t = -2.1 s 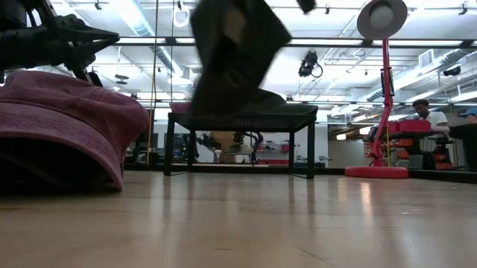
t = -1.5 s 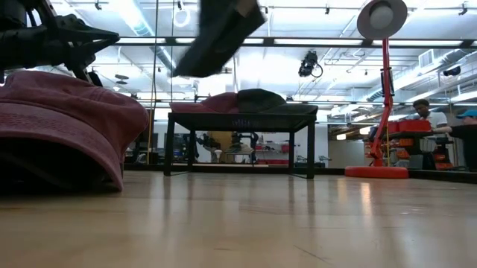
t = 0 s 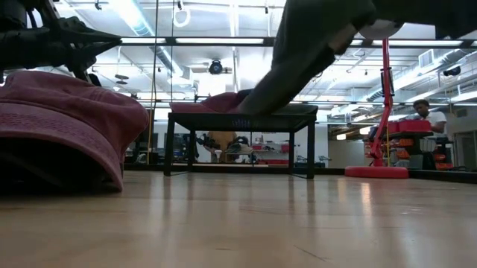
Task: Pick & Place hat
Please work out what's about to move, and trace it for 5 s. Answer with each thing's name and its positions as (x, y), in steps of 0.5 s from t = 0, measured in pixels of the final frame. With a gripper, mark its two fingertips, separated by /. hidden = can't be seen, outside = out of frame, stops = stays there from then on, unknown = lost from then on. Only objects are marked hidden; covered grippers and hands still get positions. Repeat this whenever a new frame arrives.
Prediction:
dark green cap: (306, 49) (291, 85) (278, 116) (269, 127) (252, 130) (244, 127) (236, 123) (215, 143) (215, 154) (215, 157) (215, 158)
robot's left gripper: (120, 41)/(119, 38) (120, 50)/(119, 48) (121, 53)/(120, 50) (121, 53)/(120, 50) (121, 53)/(121, 51) (122, 53)/(122, 51) (122, 53)/(122, 50) (122, 53)/(122, 50) (122, 53)/(122, 50) (122, 26)/(121, 24) (145, 24)/(145, 21)
robot's right gripper: outside (280, 23)/(280, 26) (272, 67)/(273, 69) (262, 74)/(264, 78) (254, 64)/(262, 90) (254, 52)/(260, 93) (252, 12)/(250, 64) (235, 78)/(259, 111) (252, 79)/(278, 108) (271, 25)/(289, 57) (293, 33)/(311, 64)

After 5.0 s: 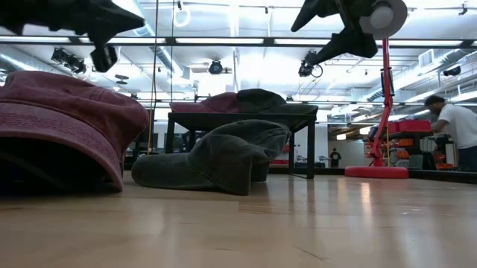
robot's left gripper: (145, 24)/(145, 21) (188, 15)/(188, 12) (202, 51)/(202, 49) (204, 35)/(205, 34) (204, 41)/(204, 41) (209, 40)/(209, 39) (218, 23)/(218, 21) (220, 20)/(220, 18) stops
robot's right gripper: (293, 33)/(311, 64) (293, 32)/(312, 64) (292, 31)/(311, 63) (290, 27)/(308, 60) (293, 31)/(315, 65) (286, 41)/(308, 79) (295, 84)/(316, 122) (283, 92)/(302, 131) (286, 94)/(304, 134) (288, 102)/(305, 136) (291, 4)/(297, 52)

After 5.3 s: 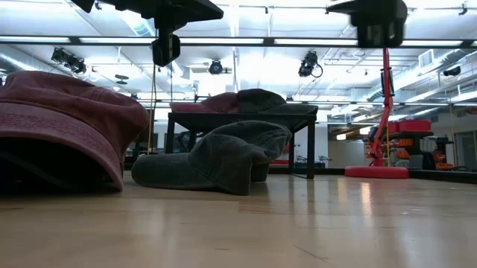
maroon cap: hidden hidden hidden hidden hidden hidden hidden hidden hidden (470, 118) (433, 93)
robot's left gripper: (219, 18)/(219, 17) (219, 18)/(219, 17) (219, 18)/(219, 17) (219, 18)/(219, 17) (219, 18)/(219, 17) (220, 20)/(220, 18) (220, 20)/(220, 18) (220, 20)/(220, 18) (220, 20)/(220, 18) (221, 2)/(221, 0) outside
robot's right gripper: outside/(329, 9) outside/(460, 27) outside outside outside outside outside outside outside outside outside

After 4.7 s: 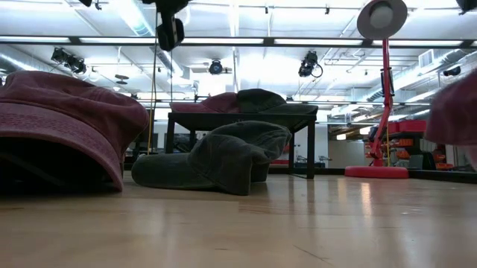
maroon cap: (470, 118) (408, 77) (347, 37) (293, 5) (266, 9) (238, 18) (221, 40) (212, 59) (211, 64) (210, 66) (209, 71)
robot's right gripper: outside outside outside outside outside outside (224, 4)/(225, 7) (213, 22)/(213, 26) (212, 26)/(213, 29) (212, 24)/(212, 28) (208, 34)/(208, 38)

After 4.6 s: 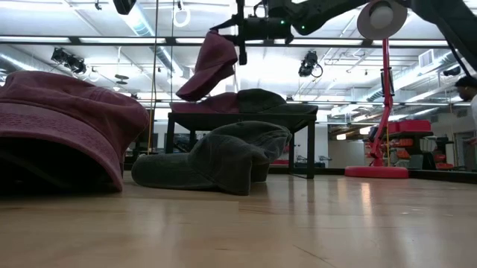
maroon cap: (210, 66) (209, 72) (209, 75) (209, 79) (210, 82) (211, 85) stops
robot's right gripper: (211, 28)/(211, 31) (208, 35)/(209, 39) (209, 40)/(210, 48) (208, 37)/(211, 53) (212, 50)/(216, 65) (217, 62)/(223, 76) (232, 54)/(238, 68) (257, 31)/(263, 44) (264, 3)/(269, 20) outside/(277, 5) (260, 4)/(267, 31)

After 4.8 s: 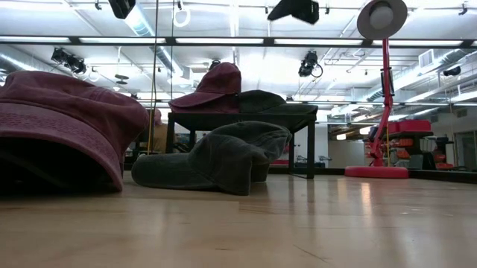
maroon cap: (61, 128) (61, 128) (61, 128) (61, 128) (61, 128) (61, 128) (61, 128) (61, 128) (62, 126) (64, 115) (122, 77)
robot's left gripper: outside outside (144, 5)/outside (127, 52)/(131, 26) (114, 78)/(124, 54) (101, 99)/(114, 79) (93, 110)/(107, 91) (90, 99)/(97, 88) (93, 93)/(94, 93) (101, 67)/(101, 66) outside
robot's right gripper: outside/(271, 19) (278, 13)/(287, 41) outside/(285, 23) outside/(285, 23) outside/(284, 22) outside/(283, 26) outside/(283, 29) outside/(283, 29) outside/(280, 25) outside/(274, 0) outside

